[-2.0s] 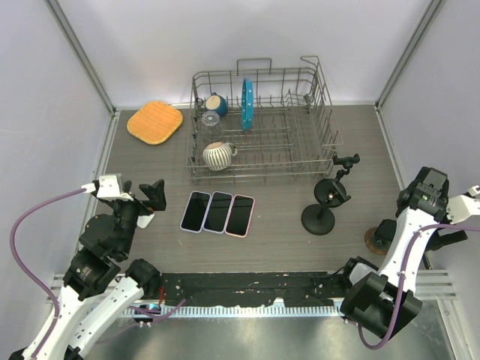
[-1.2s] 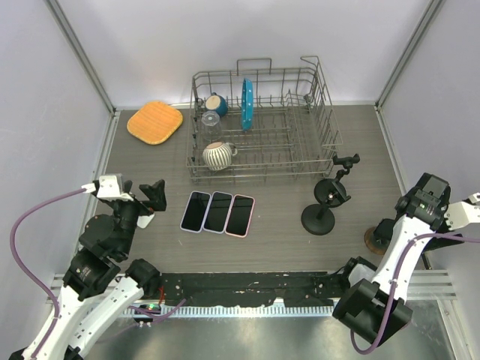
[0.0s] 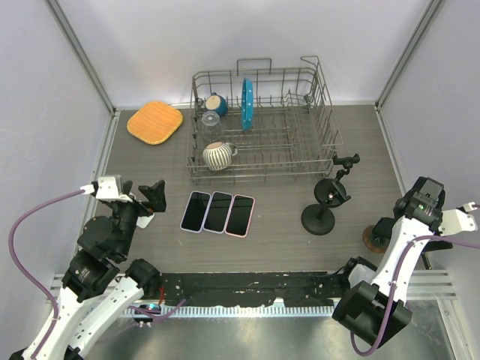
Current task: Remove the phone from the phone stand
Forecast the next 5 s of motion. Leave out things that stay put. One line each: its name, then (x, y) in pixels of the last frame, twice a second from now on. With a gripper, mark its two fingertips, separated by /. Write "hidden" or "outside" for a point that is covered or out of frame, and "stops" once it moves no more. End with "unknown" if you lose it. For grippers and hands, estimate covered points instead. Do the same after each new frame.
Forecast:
black phone: (389, 229) (391, 221) (390, 223) (396, 207) (398, 168) (362, 156) (300, 176) (261, 194) (265, 212) (265, 220) (263, 221)
robot's right gripper: (412, 228)/(418, 251) (418, 228)/(421, 238) (420, 217)/(421, 220) (427, 198)/(429, 201) (427, 158)/(430, 161) (383, 120)/(386, 121) (291, 145)/(293, 146) (267, 178)/(269, 178) (272, 198)/(274, 199) (271, 205)/(273, 206) (271, 205)/(273, 207)

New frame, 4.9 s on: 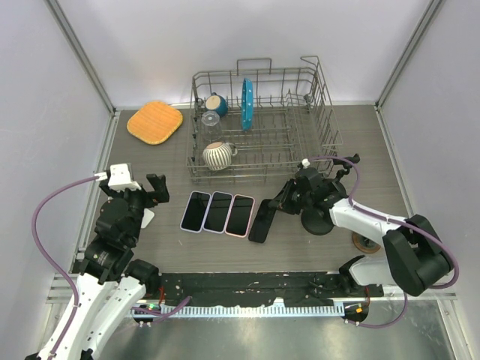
black phone: (263, 220) (265, 223) (267, 225) (267, 226) (258, 222) (254, 217) stops
robot's left gripper: (133, 179)/(163, 175) (133, 179)/(163, 175) (133, 179)/(163, 175) (133, 179)/(163, 175) (133, 179)/(163, 175) (133, 179)/(163, 175) (133, 179)/(163, 175) (133, 179)/(163, 175) (131, 179)/(161, 175) (114, 183)/(144, 175) (84, 194)/(114, 182)
robot's right gripper: (270, 205)/(272, 206) (273, 209)/(280, 212) (275, 209)/(288, 213) (266, 220)/(282, 225) (256, 216)/(270, 221) (257, 208)/(272, 212) (254, 224)/(270, 224) (248, 235)/(263, 233) (249, 220)/(266, 216) (274, 156)/(303, 156) (386, 149)/(414, 171)

